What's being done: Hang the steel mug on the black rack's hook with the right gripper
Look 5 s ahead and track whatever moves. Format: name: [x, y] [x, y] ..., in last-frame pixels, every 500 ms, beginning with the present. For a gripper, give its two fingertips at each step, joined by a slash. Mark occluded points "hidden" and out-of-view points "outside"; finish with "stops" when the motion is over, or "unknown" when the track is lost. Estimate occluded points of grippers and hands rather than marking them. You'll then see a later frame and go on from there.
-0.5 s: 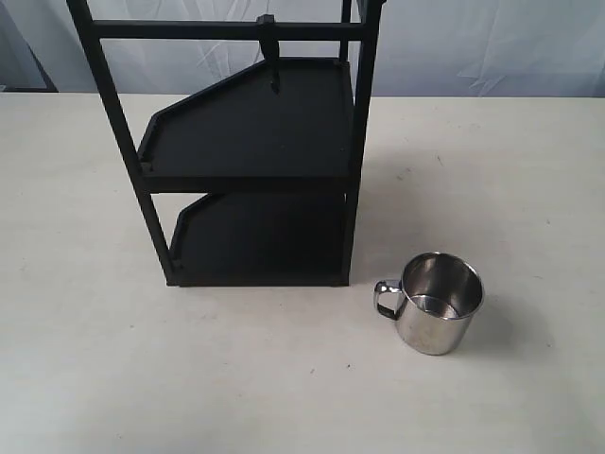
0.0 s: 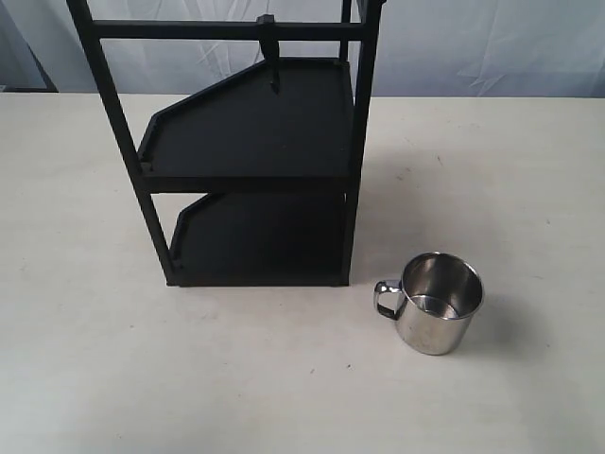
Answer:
steel mug: [436, 303] [436, 303] [436, 303] [436, 302] [435, 296] [434, 290] [400, 264] [313, 193] [296, 128] [296, 137] [299, 145]
robot's right gripper: outside outside outside [602, 195]/[602, 195] [474, 248]/[526, 254] [462, 277]/[487, 280] [456, 285]/[458, 286] [333, 228]/[335, 230] [328, 165]/[330, 167] [326, 177]/[327, 179] [331, 181]/[337, 188]

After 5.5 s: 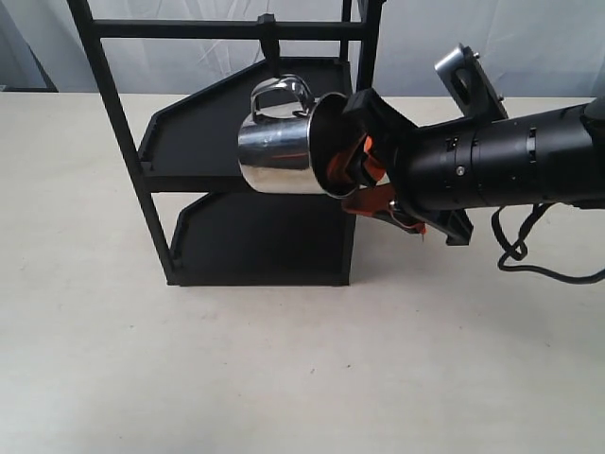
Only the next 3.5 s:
steel mug: [298, 143] [291, 146] [285, 150] stops
robot's right gripper: [323, 172]/[352, 203] [323, 163]/[352, 195] [333, 144]/[364, 176] [384, 166]/[412, 181] [460, 188]/[461, 188] outside outside outside

